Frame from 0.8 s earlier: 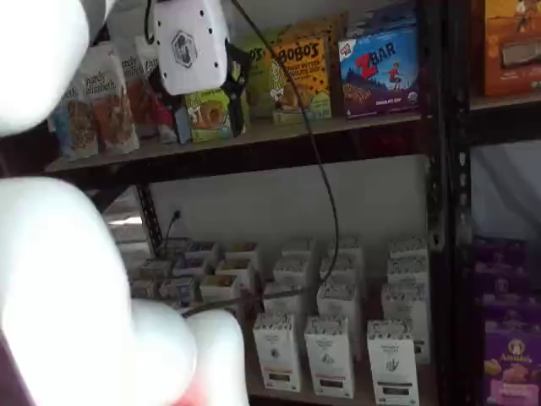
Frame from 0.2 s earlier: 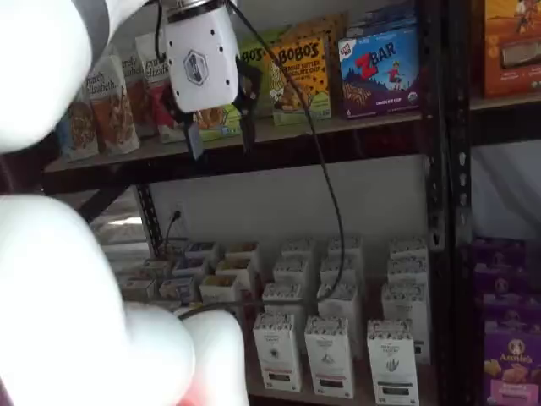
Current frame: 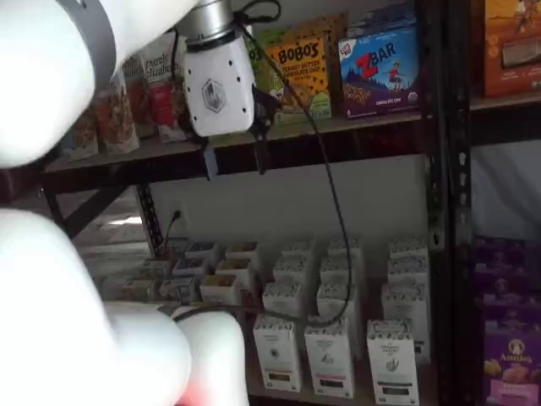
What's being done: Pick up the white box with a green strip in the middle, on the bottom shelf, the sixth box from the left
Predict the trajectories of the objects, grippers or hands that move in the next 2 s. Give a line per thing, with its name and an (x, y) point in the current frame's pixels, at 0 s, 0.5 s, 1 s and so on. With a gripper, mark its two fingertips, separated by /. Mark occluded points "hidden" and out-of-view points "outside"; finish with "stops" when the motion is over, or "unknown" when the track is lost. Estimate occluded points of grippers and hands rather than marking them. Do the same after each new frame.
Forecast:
gripper: (215, 171)/(263, 166) (258, 239)/(302, 237) (283, 298)/(323, 298) (299, 331)/(336, 332) (318, 341)/(354, 342)

